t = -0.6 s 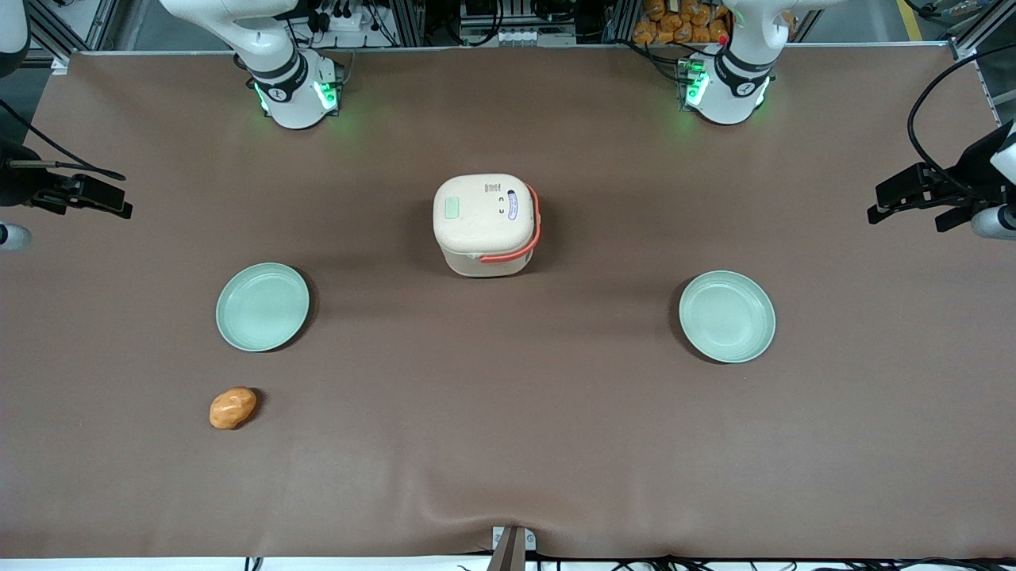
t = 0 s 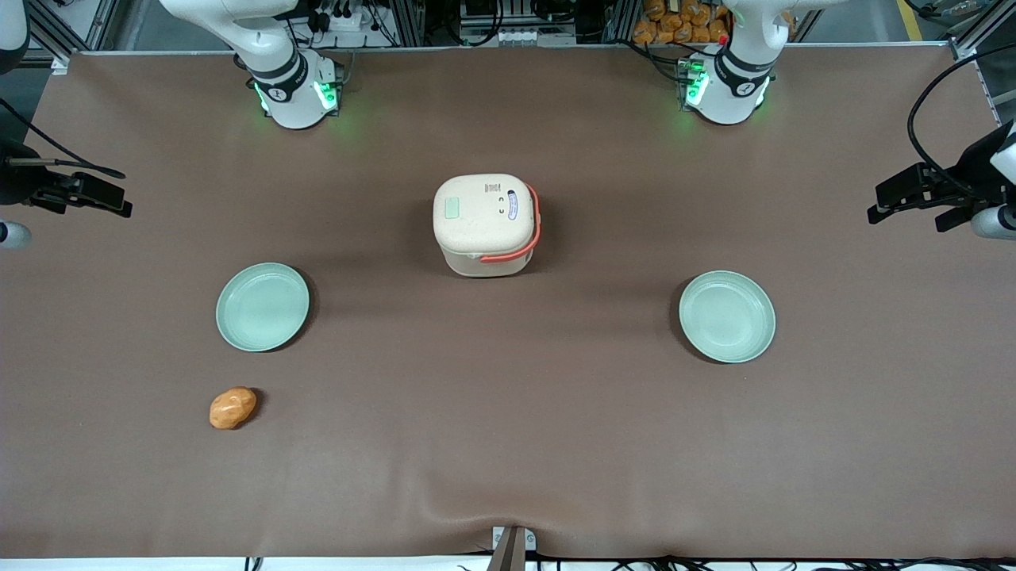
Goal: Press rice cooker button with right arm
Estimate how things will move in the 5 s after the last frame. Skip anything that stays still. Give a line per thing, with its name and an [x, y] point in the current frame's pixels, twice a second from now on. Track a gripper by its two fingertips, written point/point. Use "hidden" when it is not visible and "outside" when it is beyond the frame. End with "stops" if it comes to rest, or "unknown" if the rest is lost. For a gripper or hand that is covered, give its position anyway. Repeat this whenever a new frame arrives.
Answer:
gripper: [67, 208]/[127, 211] [69, 208]/[131, 209] [107, 205]/[169, 198] [241, 203]/[264, 195] [368, 208]/[369, 208] [414, 202]/[414, 202] [435, 201]/[435, 201] [449, 200]/[450, 200] stops

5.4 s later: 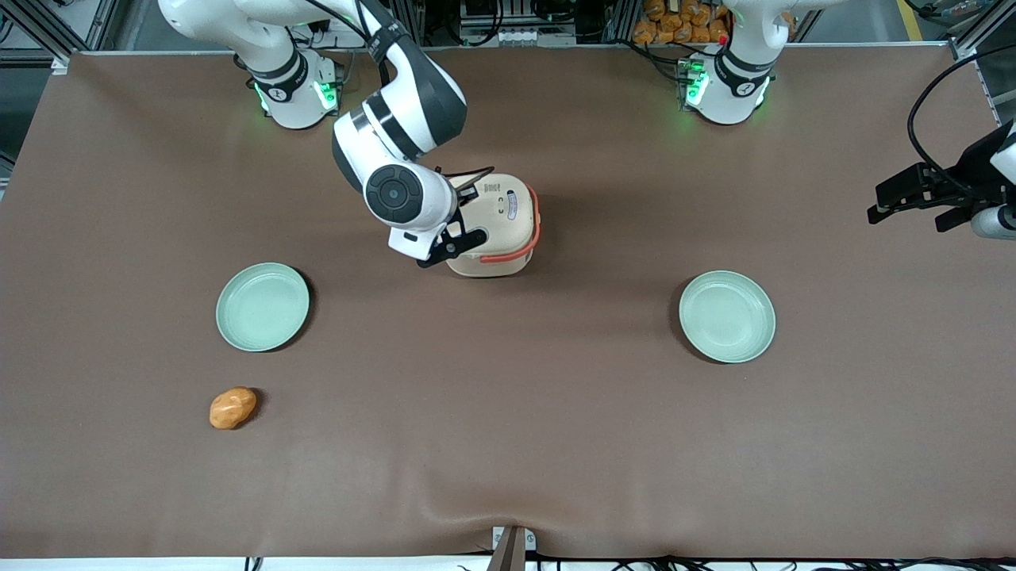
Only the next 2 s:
white rice cooker lid: [483, 211] [487, 201] [497, 192] [523, 184] [524, 184]
gripper: [454, 206]/[454, 206] [445, 208]/[451, 206] [391, 221]/[433, 203] [267, 253]/[319, 234] [132, 254]/[189, 243]

